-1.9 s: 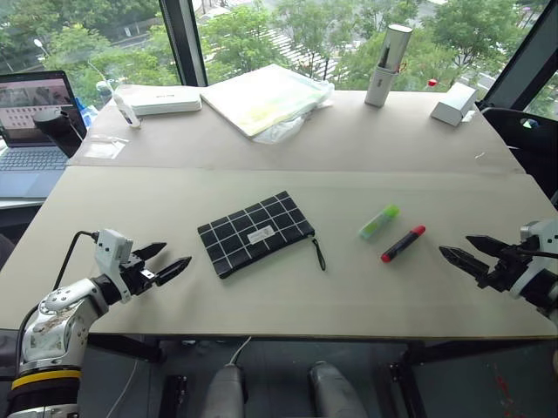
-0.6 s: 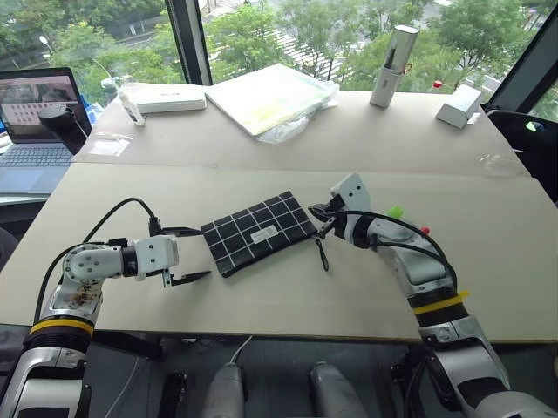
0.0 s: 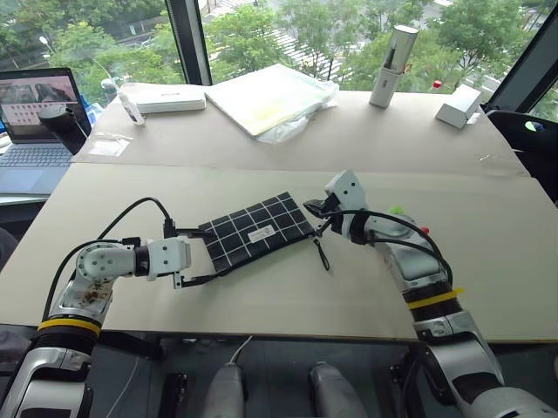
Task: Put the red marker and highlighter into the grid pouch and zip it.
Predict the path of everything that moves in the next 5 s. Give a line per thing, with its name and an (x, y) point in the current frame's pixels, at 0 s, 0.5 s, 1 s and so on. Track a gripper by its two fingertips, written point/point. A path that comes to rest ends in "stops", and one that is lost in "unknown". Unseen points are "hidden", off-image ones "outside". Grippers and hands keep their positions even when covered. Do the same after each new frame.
black grid zipper pouch: (257, 233) (258, 234) (262, 235) (261, 234) (258, 229) (260, 222) (260, 217) (262, 215) (258, 200) (253, 190) (265, 203)
left gripper: (214, 234)/(223, 273) (222, 234)/(229, 273) (240, 234)/(245, 267) (254, 243)/(255, 260) (259, 248)/(259, 250) (256, 236)/(258, 239) (254, 230)/(256, 233) (255, 227)/(257, 230) (256, 224)/(258, 227) stops
right gripper: (312, 234)/(303, 204) (308, 247)/(297, 228) (311, 247)/(301, 229) (307, 243)/(300, 227) (292, 224)/(302, 218) (303, 218)/(317, 211) (304, 219)/(320, 212) (302, 220)/(311, 216) (273, 225)/(277, 223) (256, 220)/(259, 217) (283, 188)/(286, 186)

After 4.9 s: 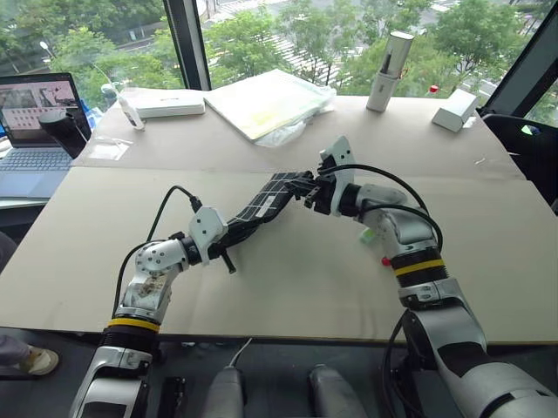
black grid zipper pouch: (264, 203) (269, 202) (270, 208) (273, 213) (275, 214) (275, 211) (276, 207) (279, 201) (292, 202) stops
red-capped black marker: (404, 246) (404, 246) (402, 246) (402, 246) (404, 246) (404, 246) hidden (405, 246) (405, 246) (405, 246) (419, 249)
left gripper: (257, 221)/(259, 224) (258, 224)/(260, 227) (258, 224)/(260, 227) (259, 222)/(261, 224) (261, 219)/(263, 222) (263, 216)/(265, 219) (263, 216)/(265, 219) (265, 207)/(267, 210) (277, 208)/(279, 211) stops
right gripper: (284, 184)/(287, 181) (280, 207)/(283, 205) (293, 218)/(296, 216) (282, 229)/(285, 227) (252, 235)/(255, 233) (252, 232)/(263, 221) (328, 240)/(343, 222) (398, 210)/(425, 221) (388, 236)/(410, 243) (395, 242)/(405, 246) (411, 245)/(420, 249)

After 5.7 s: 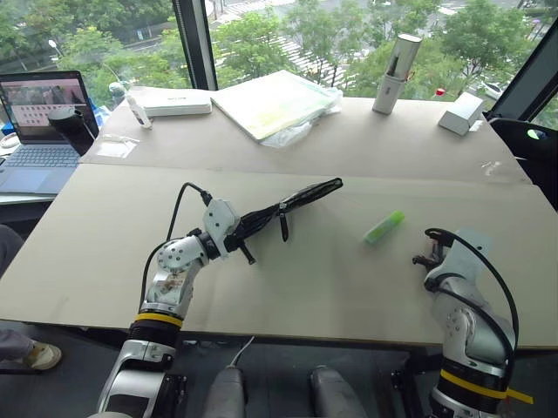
black grid zipper pouch: (289, 203) (289, 208) (290, 214) (295, 217) (301, 217) (308, 207) (304, 213) (299, 216) (301, 218) (304, 217) (303, 213)
red-capped black marker: (439, 253) (395, 230) (346, 210) (347, 213) hidden hidden hidden hidden hidden hidden hidden
left gripper: (274, 211)/(276, 213) (272, 215)/(274, 218) (270, 219)/(271, 223) (276, 223)/(277, 226) (284, 220)/(285, 222) (290, 209)/(291, 212) (282, 222)/(283, 226) stops
right gripper: (433, 250)/(441, 252) (392, 230)/(398, 227) (346, 215)/(349, 206) (325, 221)/(327, 211) (296, 226)/(298, 211) (301, 228)/(305, 198) (311, 230)/(316, 197) (402, 174)/(427, 177) (367, 226)/(391, 225) (364, 223)/(386, 226) (375, 225)/(385, 224)

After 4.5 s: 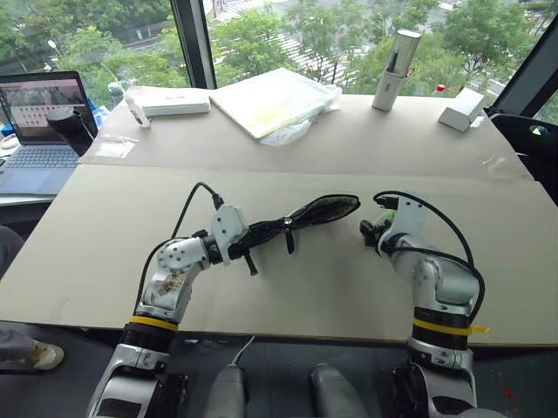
green highlighter: (382, 225) (380, 221) (383, 183) (365, 204) (341, 218) (319, 219) (314, 217) (313, 212) (316, 214) stops
right gripper: (364, 223)/(386, 226) (375, 225)/(385, 224) (378, 192)/(389, 186) (363, 212)/(368, 195) (335, 226)/(337, 209) (302, 226)/(306, 206) (302, 201)/(314, 171) (323, 208)/(338, 175) (306, 268)/(318, 246) (278, 251)/(292, 237) (287, 240)/(290, 237)

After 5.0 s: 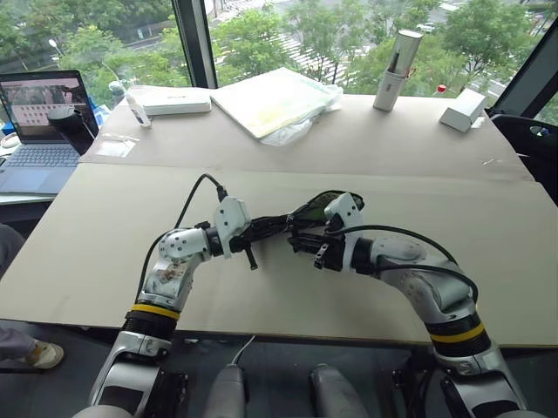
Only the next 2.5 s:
black grid zipper pouch: (308, 214) (302, 219) (299, 219) (309, 226) (316, 237) (310, 246)
left gripper: (284, 220)/(285, 224) (282, 226)/(282, 229) (280, 227)/(281, 231) (286, 231)/(287, 235) (284, 231)/(287, 241) (259, 223)/(269, 248)
right gripper: (287, 240)/(290, 237) (346, 222)/(350, 219) (347, 228)/(360, 220) (386, 253)/(397, 242) (399, 269)/(408, 255) (403, 260)/(413, 246)

